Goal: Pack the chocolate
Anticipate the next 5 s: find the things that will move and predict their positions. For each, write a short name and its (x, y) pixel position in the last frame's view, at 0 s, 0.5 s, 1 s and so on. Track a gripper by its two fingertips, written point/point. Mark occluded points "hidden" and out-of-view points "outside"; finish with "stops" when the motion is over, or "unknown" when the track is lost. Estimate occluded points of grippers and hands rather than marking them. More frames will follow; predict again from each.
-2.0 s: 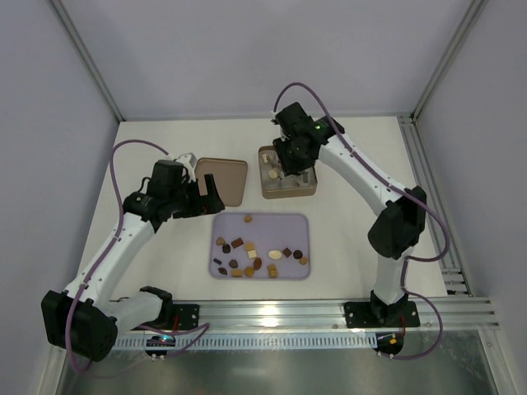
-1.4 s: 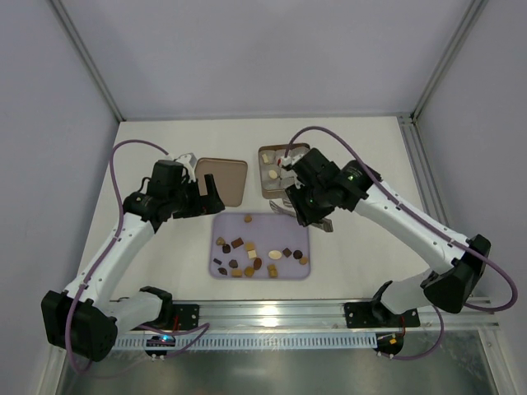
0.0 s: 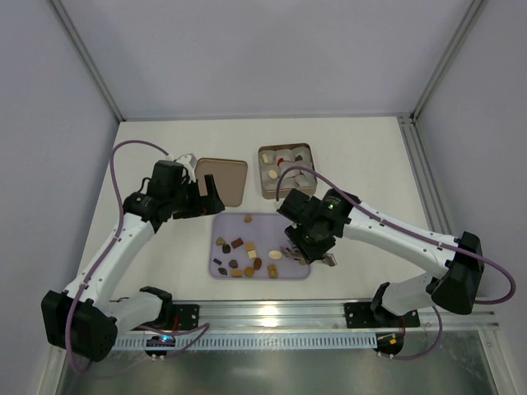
metal tongs: (309, 256) (307, 233) (304, 202) (299, 169) (298, 172) (297, 174) (298, 196) (299, 238) (298, 254) stops
dark square chocolate: (287, 251) (287, 224) (287, 193) (287, 163) (287, 166) stops
robot's right gripper: (308, 261)/(317, 255) (308, 252)/(315, 248) (303, 196)/(310, 193) (298, 175)/(304, 173) (298, 180)/(305, 178) (297, 180)/(306, 178) (301, 181)/(310, 178) (298, 244)/(309, 236) (299, 259)/(309, 249) (298, 263)/(307, 253) (298, 261)/(304, 254)

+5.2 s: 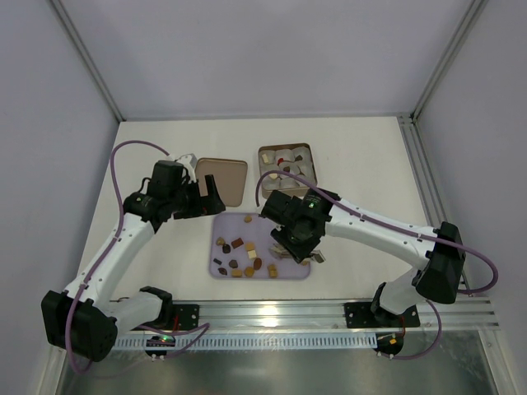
metal tongs: (297, 254) (296, 241) (302, 181) (308, 172) (313, 172) (314, 172) (304, 175) (288, 221) (281, 250) (278, 262) (280, 263)
white oval chocolate: (277, 251) (277, 236) (287, 170) hidden hidden hidden hidden (307, 172) stops
robot's right gripper: (298, 260)/(304, 254) (298, 245)/(304, 240) (300, 184)/(308, 182) (312, 175)/(320, 173) (312, 179)/(321, 176) (313, 178)/(324, 176) (305, 176)/(316, 172) (284, 234)/(294, 227) (280, 266)/(289, 257) stops

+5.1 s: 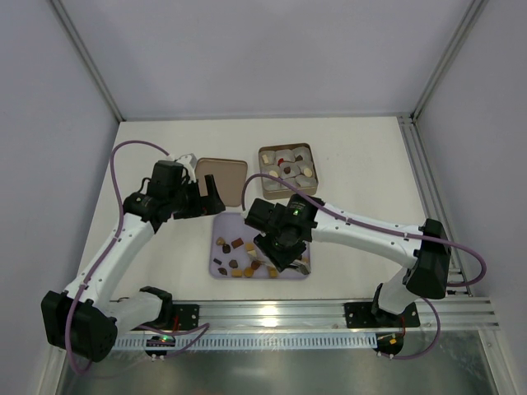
metal tongs: (280, 263) (278, 263) (277, 263) (276, 264) (276, 266) (277, 265) (284, 261) (294, 211) (289, 174) (290, 181) (290, 182)
brown oval chocolate: (255, 264) (253, 264) (253, 264) (254, 263) (255, 260) (257, 259) (264, 255) (277, 200) (275, 167) (275, 178) (275, 181)
robot's right gripper: (280, 269)/(289, 261) (277, 268)/(287, 260) (276, 269)/(286, 261) (274, 271)/(284, 263) (276, 273)/(285, 265) (278, 272)/(284, 266) (284, 265)/(290, 260) (291, 216)/(298, 213) (287, 180)/(295, 178) (289, 187)/(295, 185) (289, 190)/(296, 187)

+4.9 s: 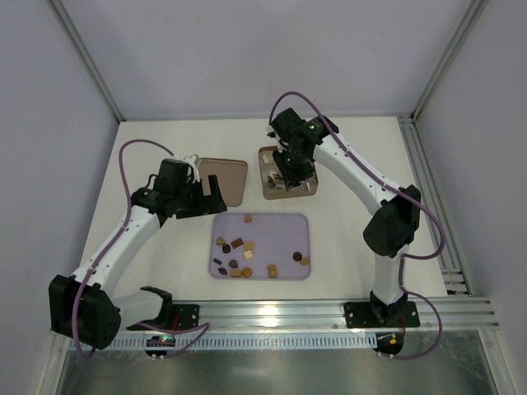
metal tongs: (290, 183) (290, 181) (290, 179) (290, 178) (285, 235) (288, 258) (293, 271) (295, 274) (293, 268) (292, 262) (291, 256)
caramel rectangular chocolate: (273, 273) (273, 273) (273, 273) (273, 273) (273, 273) (273, 273) (273, 273) (273, 273) (275, 268) (275, 260) (276, 253)
robot's right gripper: (289, 189)/(296, 186) (288, 190)/(297, 186) (287, 188)/(297, 184) (289, 186)/(299, 182) (283, 245)/(293, 238) (286, 272)/(297, 264) (292, 279)/(303, 272) (292, 279)/(303, 272) (293, 277)/(303, 271) (293, 271)/(301, 266) (290, 262)/(298, 257)

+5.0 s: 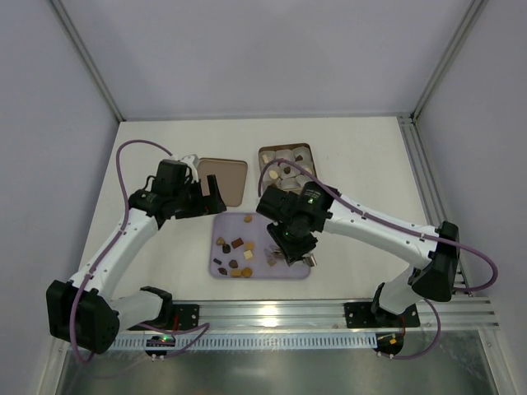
metal tongs: (291, 257) (294, 212) (302, 175) (301, 177) (300, 181) (300, 181) (300, 181) (302, 176) (302, 198) (303, 228) (307, 241)
caramel rectangular chocolate: (276, 253) (279, 204) (288, 169) (287, 175) (287, 180) (287, 182) (287, 184) (287, 186) hidden hidden hidden
robot's right gripper: (290, 262)/(298, 257) (293, 217)/(302, 214) (302, 181)/(310, 179) (300, 183)/(308, 181) (301, 188)/(309, 185) (301, 188)/(309, 185) (300, 188)/(310, 185) (300, 183)/(310, 180) (302, 189)/(312, 185) (302, 234)/(313, 228) (307, 248)/(318, 242)

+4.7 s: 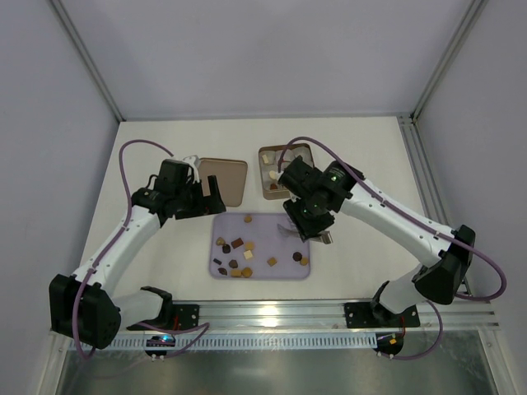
metal tongs: (305, 233) (309, 245) (313, 253) (316, 258) (318, 260) (317, 259) (314, 251) (312, 247) stops
dark round chocolate: (297, 256) (297, 256) (297, 256) (297, 256) (298, 255) (299, 252) (296, 250) (294, 248) (296, 246) (298, 244) (299, 241)
robot's right gripper: (304, 239)/(315, 233) (308, 251)/(319, 245) (312, 259)/(323, 253) (316, 265)/(327, 259) (318, 267)/(328, 261) (317, 264)/(325, 259) (311, 252)/(320, 247) (310, 252)/(320, 246) (311, 252)/(322, 246) stops

